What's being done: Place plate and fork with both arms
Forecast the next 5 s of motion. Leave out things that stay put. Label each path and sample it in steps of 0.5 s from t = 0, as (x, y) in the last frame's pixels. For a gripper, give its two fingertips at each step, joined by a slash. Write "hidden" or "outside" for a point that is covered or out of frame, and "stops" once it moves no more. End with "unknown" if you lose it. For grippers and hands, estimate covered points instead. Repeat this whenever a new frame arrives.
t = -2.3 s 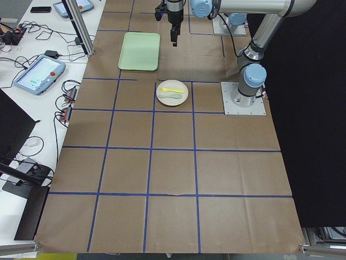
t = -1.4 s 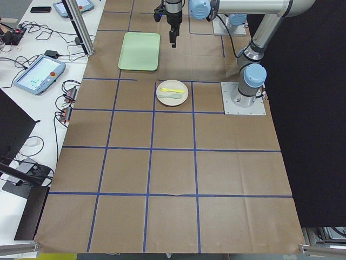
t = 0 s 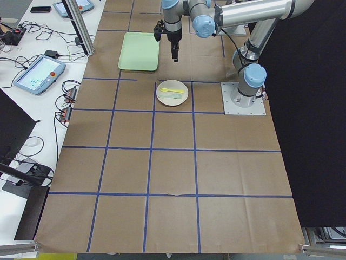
round white plate: (172, 93) (172, 93) (172, 93) (172, 93) (172, 93) (172, 93) (172, 93) (173, 92) (173, 92) (173, 91) (169, 83)
pale green spoon: (171, 96) (171, 96) (171, 96) (171, 96) (171, 96) (171, 96) (171, 96) (171, 96) (171, 95) (171, 95) (167, 86)
robot's left gripper: (174, 69)/(175, 56) (172, 85)/(175, 72) (168, 100)/(171, 86) (168, 109)/(169, 96) (168, 110)/(170, 98) (169, 110)/(170, 100) (169, 108)/(170, 100) (171, 107)/(171, 101) (171, 105)/(172, 102) (171, 103)/(172, 103) (170, 98)/(170, 97)

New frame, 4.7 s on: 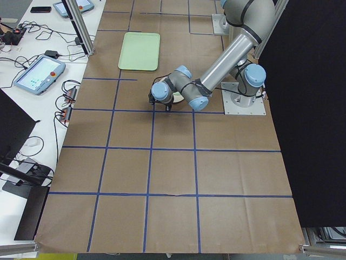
round white plate: (173, 91) (165, 76) (158, 61) hidden hidden hidden hidden hidden hidden (138, 51) (138, 51)
pale green spoon: (171, 94) (164, 79) (156, 64) hidden hidden hidden hidden hidden hidden hidden hidden
robot's left gripper: (172, 102)/(172, 101) (168, 91)/(168, 91) (158, 73)/(158, 73) (145, 63)/(145, 63) (133, 60)/(133, 59) (132, 61)/(132, 60) (134, 62)/(134, 61) (135, 62)/(135, 61) (134, 62)/(134, 58) (137, 54)/(140, 42) (163, 46)/(166, 35)

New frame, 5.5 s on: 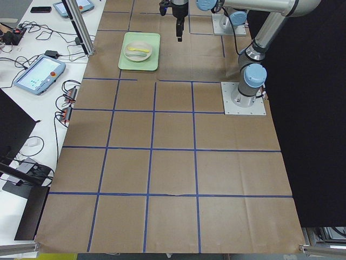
robot's left gripper: (180, 42)/(181, 32) (183, 46)/(182, 36) (180, 50)/(180, 40) (177, 50)/(176, 39) (173, 47)/(173, 36) (172, 46)/(171, 34) (172, 47)/(171, 35) (172, 49)/(171, 38) stops
robot's right gripper: outside (157, 3)/outside (143, 22)/(144, 14) (139, 36)/(141, 28) (139, 45)/(141, 37) (139, 48)/(140, 44) (139, 50)/(140, 46) (139, 52)/(140, 48) (140, 52)/(140, 49) (140, 51)/(140, 49) (138, 47)/(138, 45)

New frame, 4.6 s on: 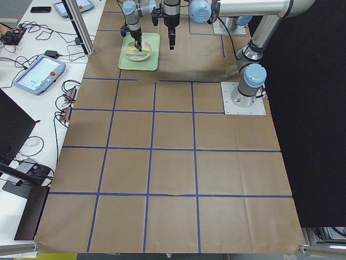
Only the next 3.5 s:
yellow fork: (138, 49) (139, 43) (140, 36) (140, 32) (141, 34) (141, 36) stops
robot's right gripper: (139, 51)/(140, 49) (138, 45)/(138, 44) (140, 37)/(141, 36) (143, 33)/(143, 31) (143, 38)/(143, 37) (142, 38)/(143, 34) (145, 24)/(146, 16) (162, 4)/outside

